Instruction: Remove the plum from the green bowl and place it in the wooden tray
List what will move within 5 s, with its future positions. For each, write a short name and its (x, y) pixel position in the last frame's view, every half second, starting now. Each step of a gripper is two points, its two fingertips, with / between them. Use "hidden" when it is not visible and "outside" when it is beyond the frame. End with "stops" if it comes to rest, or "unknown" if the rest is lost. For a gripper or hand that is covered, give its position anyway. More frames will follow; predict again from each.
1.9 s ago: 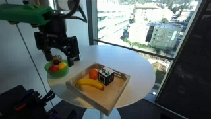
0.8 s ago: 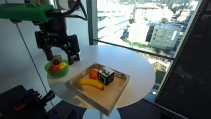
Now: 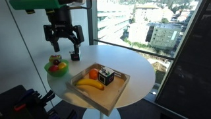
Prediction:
gripper: (76, 54)/(58, 52) (79, 48)/(63, 47) (80, 44)/(66, 41) (80, 43)/(67, 40) (80, 43)/(67, 40) (79, 44)/(66, 42) (75, 46)/(62, 44) (70, 47)/(57, 46) (68, 47)/(55, 47) stops

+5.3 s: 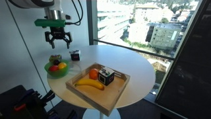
gripper: (68, 49)/(54, 49) (67, 50)/(54, 50) (66, 51)/(53, 51) (64, 55)/(50, 56) (63, 57)/(50, 59) (64, 58)/(51, 59) (64, 59)/(51, 60) (64, 59)/(51, 60) (63, 59)/(51, 60) stops

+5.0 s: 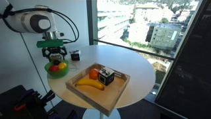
dark purple plum: (57, 63) (57, 63) (57, 63) (57, 63) (58, 63) (58, 61) (59, 59) (59, 57) (62, 55) (65, 53) (68, 51)
gripper: (64, 60)/(51, 62) (64, 60)/(51, 62) (64, 60)/(52, 62) (65, 61)/(53, 62) (64, 62)/(54, 63) (63, 62)/(56, 63) (63, 60)/(56, 61) (64, 58)/(56, 58) (66, 56)/(58, 56) (70, 54)/(62, 53) (72, 54)/(65, 52)

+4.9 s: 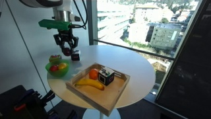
dark purple plum: (67, 52) (69, 51) (71, 51) (71, 51) (71, 52) (74, 55) (77, 60) (80, 64) (82, 67) (84, 69) (86, 74)
gripper: (72, 54)/(64, 52) (74, 54)/(67, 52) (76, 53)/(69, 51) (76, 54)/(69, 52) (76, 55)/(69, 52) (80, 57)/(73, 55) (82, 62)/(76, 60) (84, 67)/(78, 64) (86, 69)/(80, 66) (88, 71)/(82, 68) (90, 72)/(81, 68)

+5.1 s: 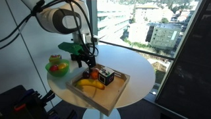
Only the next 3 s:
gripper: (90, 72)/(81, 68) (92, 70)/(82, 66) (91, 65)/(81, 60) (87, 58)/(76, 54) (83, 48)/(71, 45) (78, 40)/(66, 38) (75, 33)/(62, 31)

